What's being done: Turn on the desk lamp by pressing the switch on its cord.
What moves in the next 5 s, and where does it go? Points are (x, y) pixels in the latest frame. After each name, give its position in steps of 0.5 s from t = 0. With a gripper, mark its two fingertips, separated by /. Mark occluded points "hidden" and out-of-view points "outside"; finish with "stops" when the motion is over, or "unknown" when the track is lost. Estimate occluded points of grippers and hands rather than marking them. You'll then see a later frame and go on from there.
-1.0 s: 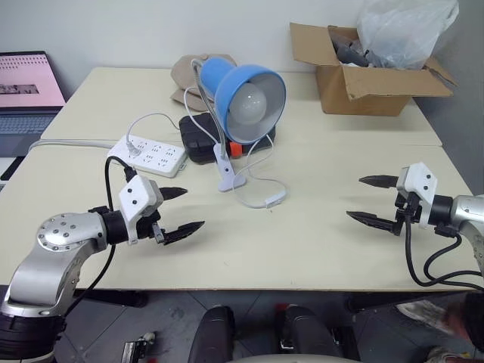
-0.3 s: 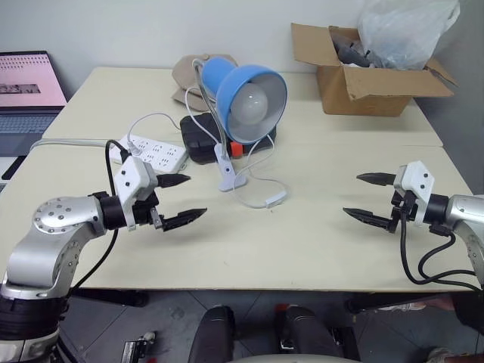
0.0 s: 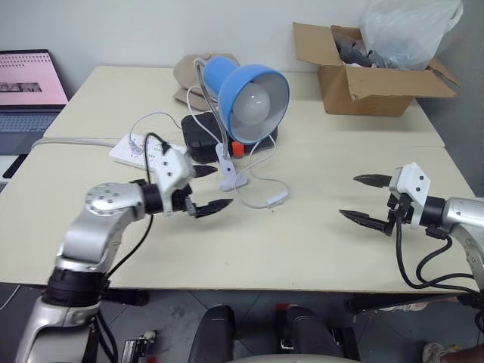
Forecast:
white inline cord switch: (277, 199) (277, 199) (274, 200) (267, 202) (260, 205) (250, 214) (251, 214) (251, 216) (250, 219) (250, 213) (253, 209)
left gripper: (218, 169)/(234, 200) (255, 185)/(267, 213) (263, 190)/(273, 213) (257, 197)/(264, 213) (252, 204)/(255, 213) (242, 212)/(244, 221) (243, 212)/(245, 222) (243, 214)/(245, 224) (242, 216)/(244, 225) (243, 209)/(245, 219) (237, 198)/(241, 217)
right gripper: (352, 178)/(339, 210) (347, 185)/(331, 216) (340, 191)/(325, 222) (327, 192)/(315, 227) (314, 194)/(305, 231) (260, 193)/(254, 229) (251, 204)/(248, 234) (251, 211)/(250, 223) (252, 214)/(251, 225) (251, 193)/(249, 225) (276, 192)/(271, 225)

